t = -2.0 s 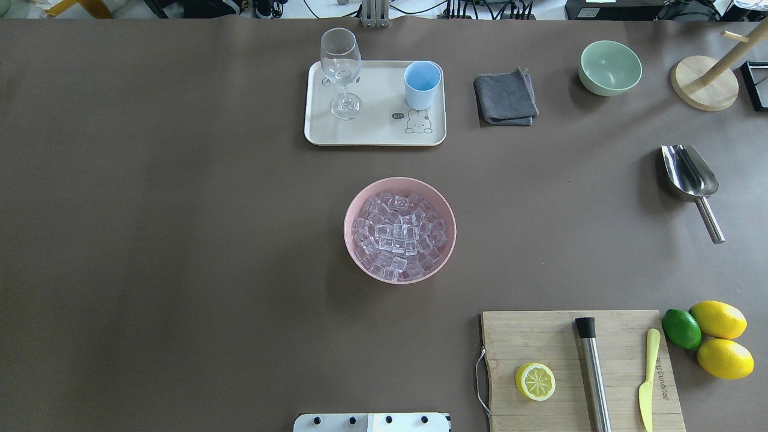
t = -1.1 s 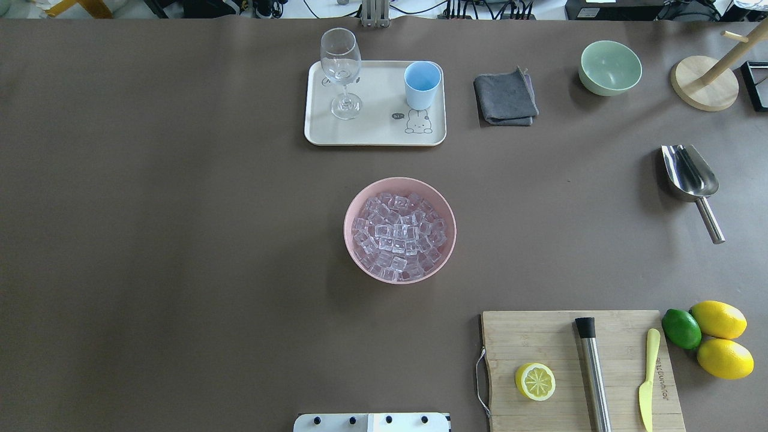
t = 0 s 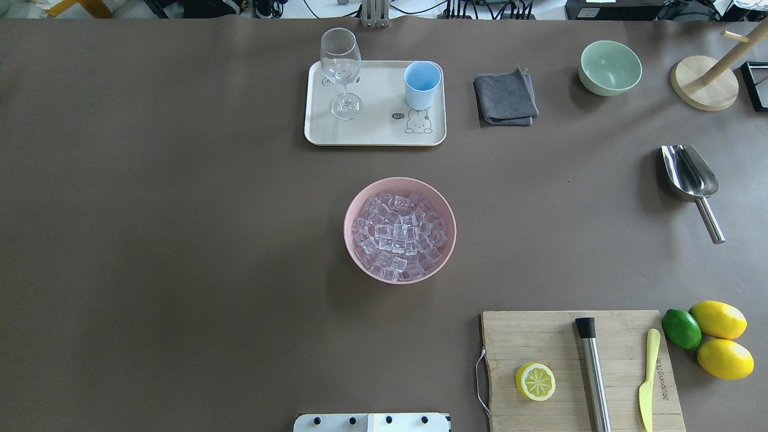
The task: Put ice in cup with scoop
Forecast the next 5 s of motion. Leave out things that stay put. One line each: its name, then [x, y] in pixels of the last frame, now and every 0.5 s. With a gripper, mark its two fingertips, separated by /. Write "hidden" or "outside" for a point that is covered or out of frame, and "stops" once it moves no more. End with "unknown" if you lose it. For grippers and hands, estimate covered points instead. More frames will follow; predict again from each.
metal ice scoop: [692, 185] [692, 185] [692, 185] [692, 185] [692, 185] [692, 185] [688, 148] [658, 129] [610, 138] [563, 148] [533, 157]
robot's left gripper: outside [59, 133]/[89, 156] [158, 167]/[177, 201] [221, 179]/[234, 216] [271, 190]/[280, 230] [310, 203]/[317, 244] [325, 206]/[332, 248] stops
robot's right gripper: outside [713, 142]/[755, 148] [707, 194]/[748, 195] [693, 214]/[732, 212] [691, 227]/[719, 225] [691, 225]/[701, 224] [697, 187]/[707, 186] [668, 152]/[675, 145] [645, 156]/[647, 145] [619, 161]/[619, 150] [601, 162]/[600, 150]

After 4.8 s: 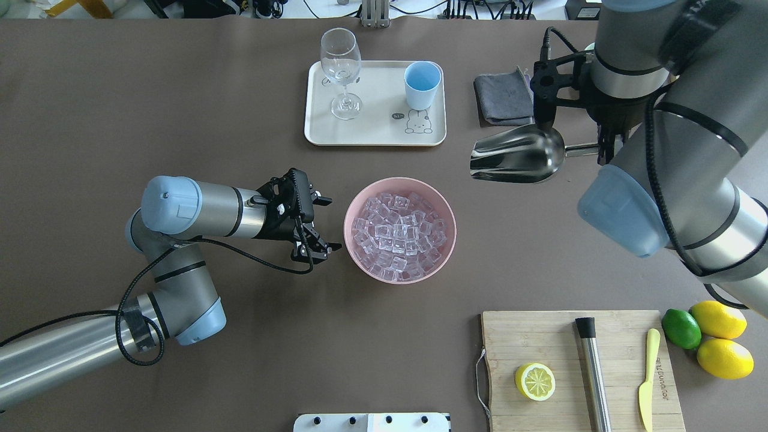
metal ice scoop: [538, 154] [525, 162] [510, 171] [488, 186] [477, 194] [466, 200] [452, 206] [439, 211] stops
pink bowl of ice: [400, 230] [400, 230] [400, 230] [400, 230] [400, 230] [401, 229] [402, 227] [403, 225] [402, 219] stops
clear ice cube: [372, 206] [372, 206] [372, 206] [372, 206] [372, 206] [370, 204] [367, 200] [365, 196] [360, 187] [356, 175] [356, 158]
robot's right gripper: [604, 162]/[603, 150] [598, 166]/[595, 154] [564, 171]/[561, 160] [542, 184]/[539, 173] [524, 193]/[522, 183] [507, 206]/[506, 195] [491, 218]/[490, 208] [500, 223]/[499, 212] [492, 224]/[492, 213] [485, 222]/[487, 211] [497, 227]/[499, 216]

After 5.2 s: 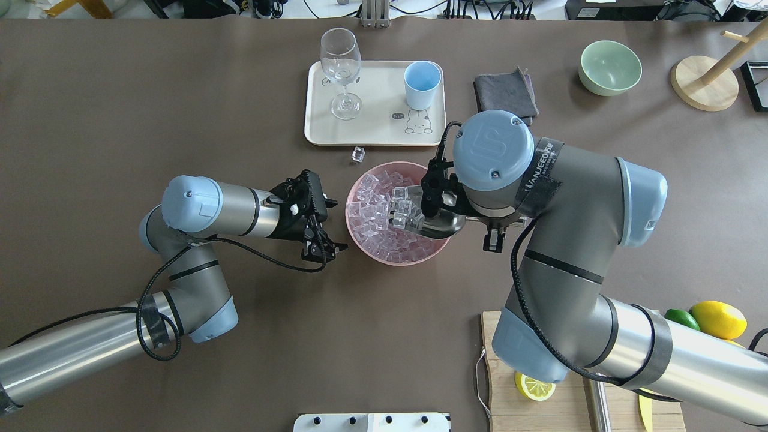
metal ice scoop: [438, 212] [440, 211] [443, 210] [437, 204] [407, 171] [415, 169] [438, 131] [462, 77] stops
robot's left gripper: [334, 207]/[342, 247] [332, 208]/[341, 248] [324, 211]/[332, 250] [314, 208]/[322, 247] [311, 206]/[319, 245] [309, 204]/[317, 243] [308, 203]/[317, 242] [306, 199]/[315, 238] [260, 165]/[268, 202] [161, 126]/[172, 159] [53, 100]/[74, 125]
robot's right gripper: [498, 228]/[500, 217] [498, 230]/[500, 218] [497, 229]/[499, 217] [466, 212]/[469, 200] [460, 208]/[464, 196] [474, 194]/[479, 185] [489, 142]/[497, 136] [484, 116]/[493, 111] [493, 116]/[502, 111] [494, 108]/[502, 102] [489, 99]/[498, 93]

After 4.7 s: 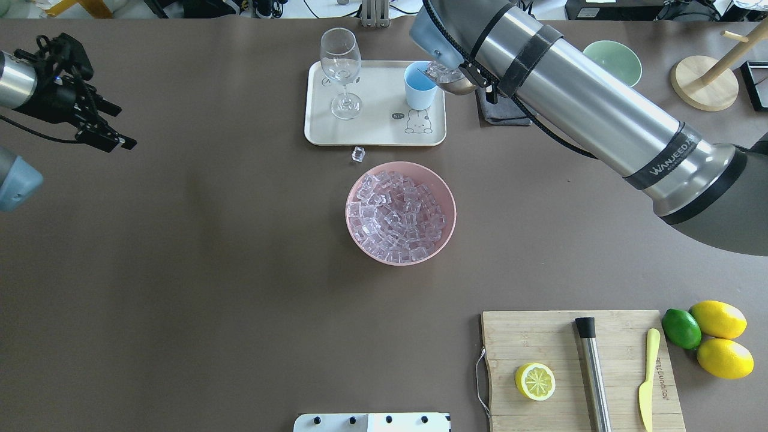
metal ice scoop: [462, 74] [463, 73] [464, 72] [464, 69] [464, 64] [558, 79] [653, 94] [688, 147] [668, 190] stops
robot's left gripper: [118, 114]/[132, 144] [9, 93]/[35, 115] outside outside outside outside outside outside stops
robot's right gripper: [492, 104]/[500, 99] [490, 97]/[499, 92] [492, 95]/[500, 89] [493, 91]/[502, 86] [543, 51]/[553, 46] [635, 84]/[647, 80] [680, 154]/[693, 152] [697, 210]/[707, 210] [680, 237]/[689, 235] [674, 240]/[683, 239] [660, 237]/[689, 232]

